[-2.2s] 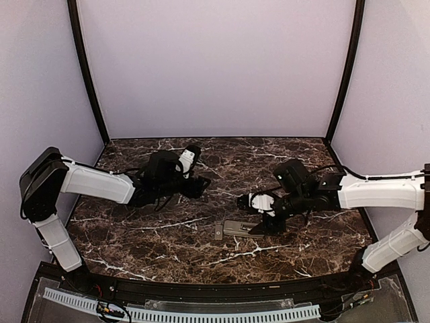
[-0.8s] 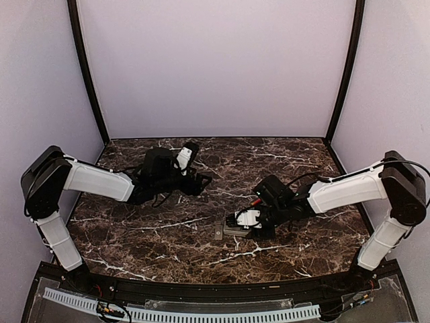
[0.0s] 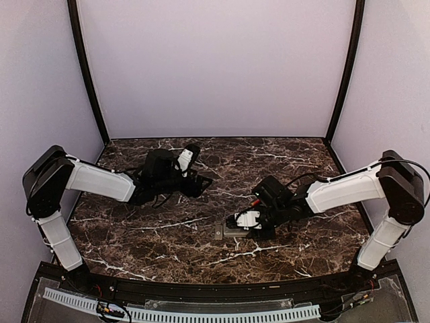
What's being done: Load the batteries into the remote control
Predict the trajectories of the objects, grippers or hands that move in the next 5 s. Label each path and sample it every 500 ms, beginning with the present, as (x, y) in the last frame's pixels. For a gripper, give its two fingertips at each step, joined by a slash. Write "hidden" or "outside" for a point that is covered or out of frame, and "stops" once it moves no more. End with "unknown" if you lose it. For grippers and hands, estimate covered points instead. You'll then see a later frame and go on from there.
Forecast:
red battery: (256, 202) hidden (256, 202) hidden hidden hidden (255, 140) (263, 126) (272, 113) (273, 114) (272, 119)
robot's left gripper: (197, 174)/(212, 182) (198, 175)/(212, 183) (197, 174)/(211, 182) (197, 175)/(211, 184) (198, 174)/(212, 182) (201, 170)/(214, 179) (202, 162)/(215, 172) (231, 146)/(243, 159) (252, 128)/(271, 141) (265, 119)/(277, 123) (270, 115)/(281, 118)
robot's right gripper: (247, 237)/(246, 227) (246, 209)/(247, 198) (258, 194)/(257, 181) (255, 205)/(251, 194) (255, 206)/(253, 201) (255, 204)/(255, 202) (248, 154)/(249, 153) (264, 103)/(264, 103) (269, 105)/(270, 106) (274, 108)/(274, 108) (274, 105)/(275, 105)

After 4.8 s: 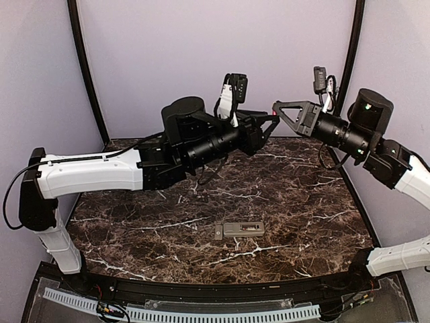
red battery: (274, 114) (268, 127) (261, 141) (258, 150) (256, 158) (254, 159) (255, 152) (256, 145) (257, 146) (257, 147) (256, 157)
robot's left gripper: (267, 115)/(278, 119) (276, 117)/(278, 118) (264, 140)/(266, 142) (252, 159)/(253, 162) (254, 161)/(255, 164) (253, 165)/(255, 168) (240, 165)/(249, 188) (251, 141)/(260, 157) (254, 144)/(259, 151) (257, 145)/(259, 148) (253, 153)/(255, 156)
robot's right gripper: (274, 106)/(275, 106) (275, 105)/(276, 106) (290, 96)/(298, 97) (266, 140)/(272, 143) (260, 154)/(263, 157) (257, 160)/(258, 160) (260, 146)/(260, 147) (263, 142)/(263, 142) (263, 143)/(263, 144) (263, 143)/(263, 144) (265, 146)/(266, 149)

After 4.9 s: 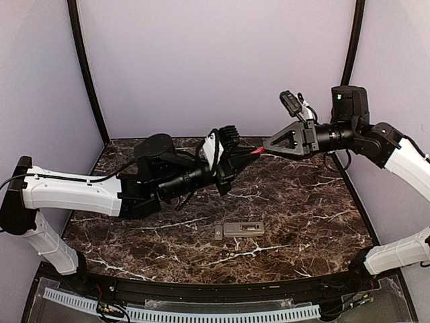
red battery: (257, 151) (247, 199) (243, 219) (246, 219) (247, 224) (247, 225) stops
robot's left gripper: (256, 150)/(257, 153) (244, 199)/(244, 201) (240, 218)/(240, 221) (243, 219)/(244, 221) (244, 223)/(245, 225) (244, 224)/(244, 226) (245, 224)/(245, 226) (247, 224)/(247, 226) (247, 224)/(247, 227) (246, 222)/(247, 230) (247, 218)/(249, 232)
robot's right gripper: (264, 145)/(264, 149) (274, 174)/(280, 178) (269, 209)/(276, 212) (262, 212)/(269, 214) (260, 215)/(266, 217) (260, 216)/(266, 219) (261, 219)/(266, 222) (258, 221)/(264, 224) (258, 221)/(264, 224) (259, 222)/(264, 224) (259, 218)/(265, 220)

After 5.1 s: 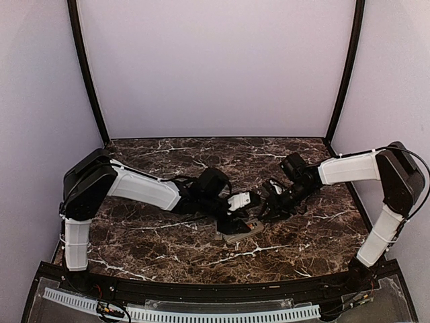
robot's left gripper: (247, 216)/(249, 230) (227, 217)/(231, 239) (224, 223)/(231, 245) (225, 226)/(231, 245) (228, 229)/(233, 244) stops
robot's right gripper: (259, 218)/(265, 220) (254, 213)/(255, 213) (241, 220)/(241, 220) (236, 224)/(236, 224) (237, 226)/(237, 226) (239, 228)/(239, 228) (242, 225)/(242, 225) (248, 222)/(248, 223) (237, 222)/(237, 222) (240, 227)/(240, 227) (247, 224)/(247, 224)

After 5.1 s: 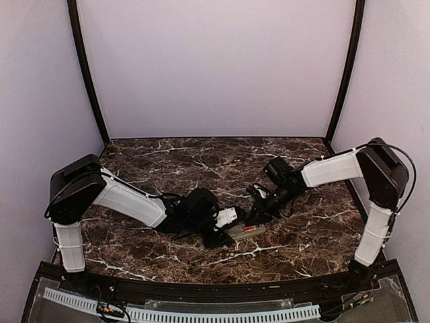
robot's left gripper: (229, 229)/(233, 242) (229, 229)/(233, 242) (229, 229)/(232, 242) (229, 228)/(232, 241) (231, 198)/(239, 219) (188, 169)/(209, 180) (162, 172)/(186, 178) (161, 179)/(184, 186) (162, 180)/(185, 189) stops
robot's right gripper: (248, 224)/(248, 224) (251, 221)/(251, 221) (247, 228)/(247, 228) (247, 219)/(247, 219) (252, 188)/(255, 189) (243, 182)/(251, 181) (209, 218)/(213, 206) (217, 229)/(217, 223) (218, 228)/(218, 223) (219, 228)/(220, 221) (221, 226)/(221, 219)

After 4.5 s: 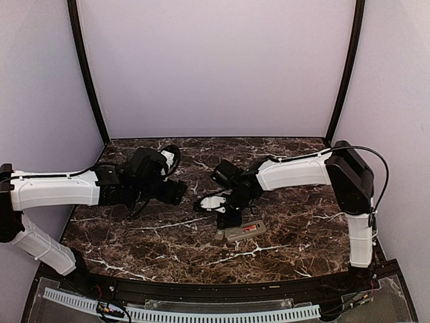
grey battery cover: (220, 232) (220, 232) (220, 232) (220, 230) (219, 218) (216, 189) (217, 180) (217, 178) hidden hidden hidden
robot's left gripper: (164, 179)/(186, 188) (166, 180)/(187, 189) (166, 181)/(188, 190) (166, 182)/(188, 191) (169, 179)/(190, 186) (192, 178)/(211, 181) (208, 182)/(220, 183) (217, 180)/(218, 180) (217, 179)/(218, 179) (229, 174)/(230, 175) (234, 172)/(234, 174)
robot's right gripper: (220, 228)/(220, 221) (221, 226)/(221, 219) (222, 226)/(223, 222) (223, 224)/(223, 224) (220, 209)/(220, 209) (221, 179)/(221, 179) (222, 172)/(222, 171) (223, 169)/(223, 169) (229, 160)/(235, 151) (235, 161)/(248, 154) (238, 167)/(247, 164)

